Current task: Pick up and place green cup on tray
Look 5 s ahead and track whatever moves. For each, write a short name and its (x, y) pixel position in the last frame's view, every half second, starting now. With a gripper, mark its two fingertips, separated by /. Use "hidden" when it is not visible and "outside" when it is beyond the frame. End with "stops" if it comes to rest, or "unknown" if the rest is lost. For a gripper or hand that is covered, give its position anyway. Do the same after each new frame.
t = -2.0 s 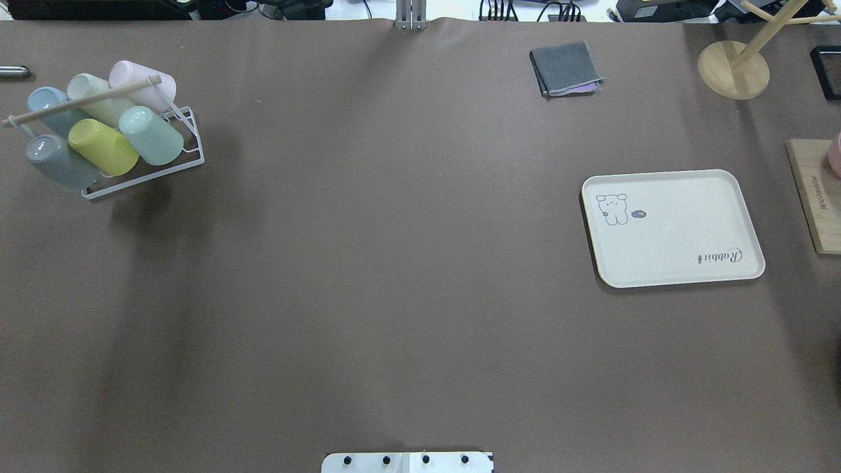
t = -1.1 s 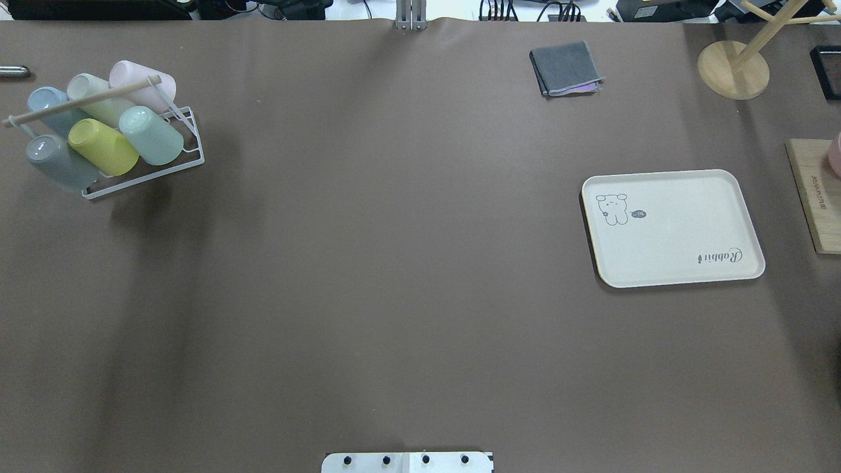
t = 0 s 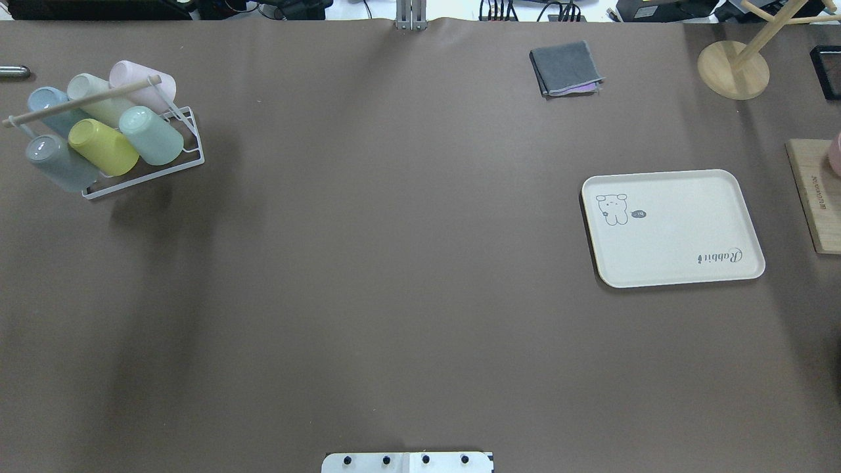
white rectangular tray: (673, 229) (673, 229) (673, 229) (673, 229) (673, 229) (673, 229) (673, 229) (667, 224) (656, 215) (632, 205) (574, 193)
robot's left gripper: outside outside outside outside outside/(11, 102) (11, 37)/(48, 98) (81, 52)/(88, 113) (135, 90)/(116, 141) (162, 114)/(123, 154) (162, 117)/(117, 148) (164, 116)/(119, 145)
robot's right gripper: outside outside outside (821, 187)/outside (777, 182)/(826, 189) (740, 203)/(787, 210) (734, 214)/(775, 220) (735, 219)/(749, 222) (734, 223)/(738, 224) (720, 208)/(722, 209) (651, 176)/(654, 176)

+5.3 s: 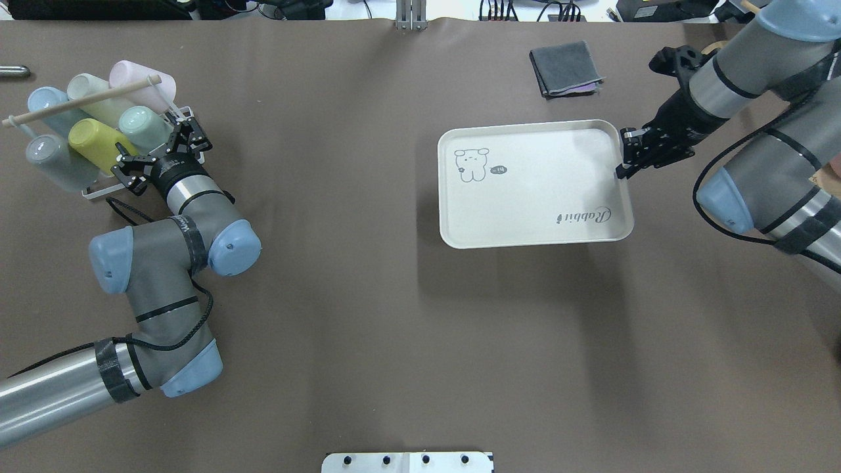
white rectangular tray: (534, 184) (477, 209) (420, 234) (403, 250) (398, 263) (398, 259) stops
mint green cup: (151, 135) (150, 135) (149, 134) (149, 134) (148, 134) (147, 134) (146, 132) (147, 125) (144, 120) (138, 116) (128, 89)
robot's left gripper: (169, 120)/(124, 147) (169, 126)/(125, 151) (170, 126)/(126, 151) (172, 127)/(128, 152) (172, 129)/(129, 153) (166, 131)/(135, 149) (166, 130)/(135, 147) (169, 123)/(137, 140) (165, 118)/(133, 135) (160, 109)/(127, 126) (148, 90)/(112, 106)
robot's right gripper: (586, 183)/(588, 183) (520, 211)/(523, 211) (495, 225)/(497, 225) (477, 241)/(479, 241) (478, 250)/(480, 250) (480, 251)/(482, 251) (480, 251)/(482, 251) (472, 247)/(492, 251) (501, 211)/(543, 222) (590, 173)/(636, 181) (711, 139)/(765, 143)

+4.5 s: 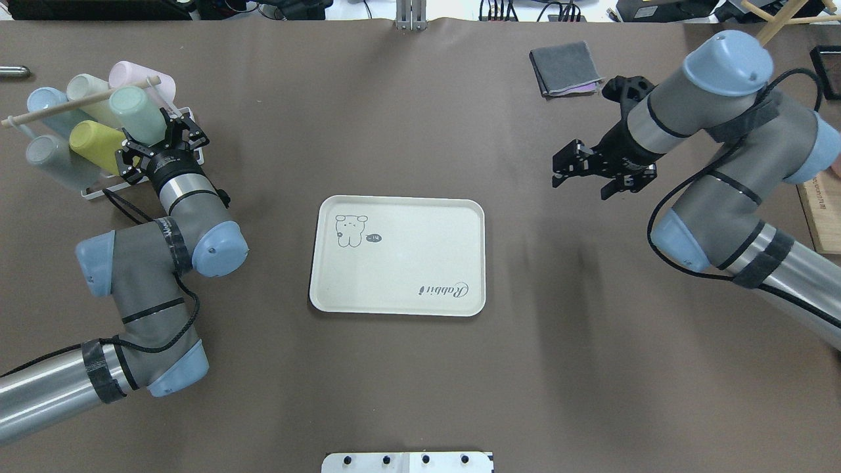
mint green cup: (138, 116) (128, 89) (119, 63) (142, 45) (178, 54) (233, 81) (306, 126) (377, 171) (420, 204) (416, 217) (415, 226)
robot's left gripper: (160, 109)/(127, 126) (148, 90)/(112, 106) (151, 66)/(114, 85) (181, 49)/(149, 72) (226, 51)/(206, 80) (278, 77)/(274, 114) (343, 112)/(354, 151) (402, 161)/(420, 195) (422, 185)/(441, 216) (415, 199)/(434, 228) (415, 206)/(433, 233)
robot's right gripper: (591, 172)/(637, 180) (712, 139)/(765, 143) (831, 144)/outside outside outside outside outside outside outside outside outside

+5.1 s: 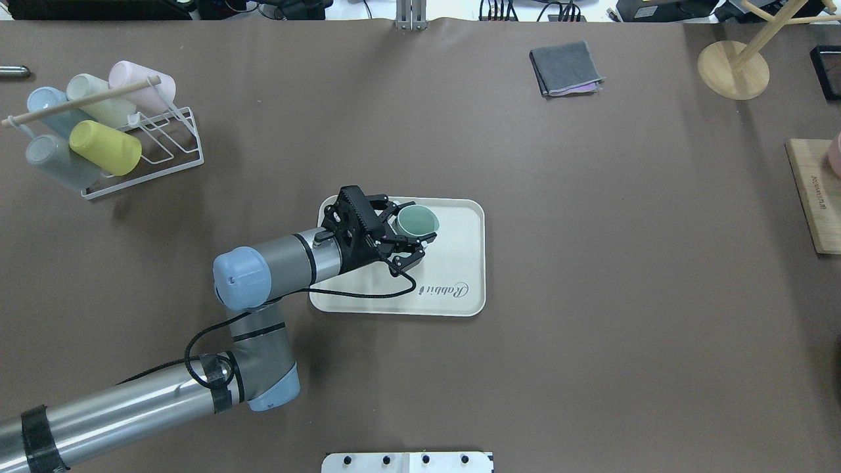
mint green cup: (415, 227) (415, 234) (408, 236) (397, 239) (385, 243) stops
robot's left gripper: (415, 207)/(433, 234) (415, 215)/(433, 242) (409, 215)/(429, 246) (387, 217)/(411, 256) (380, 218)/(404, 258) (375, 214)/(399, 256) (371, 182)/(401, 224) (302, 132)/(337, 169) (201, 59)/(239, 104) outside/(127, 28) outside

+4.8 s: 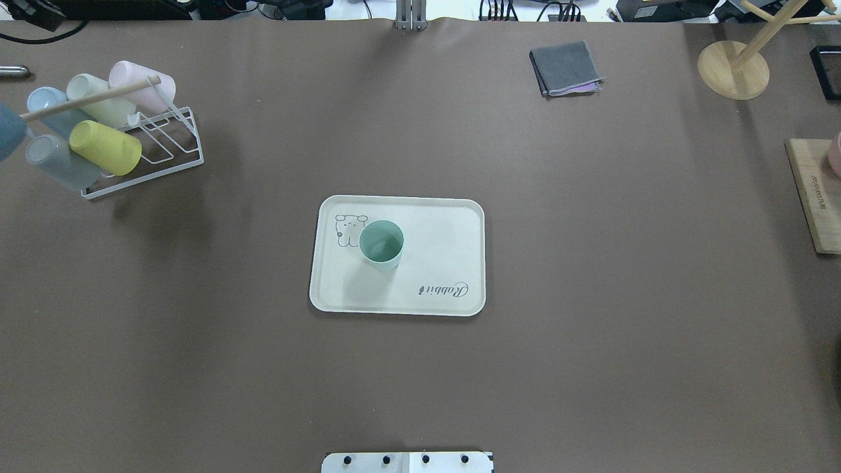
robot's left gripper: outside/(54, 17) outside outside outside outside outside outside stops

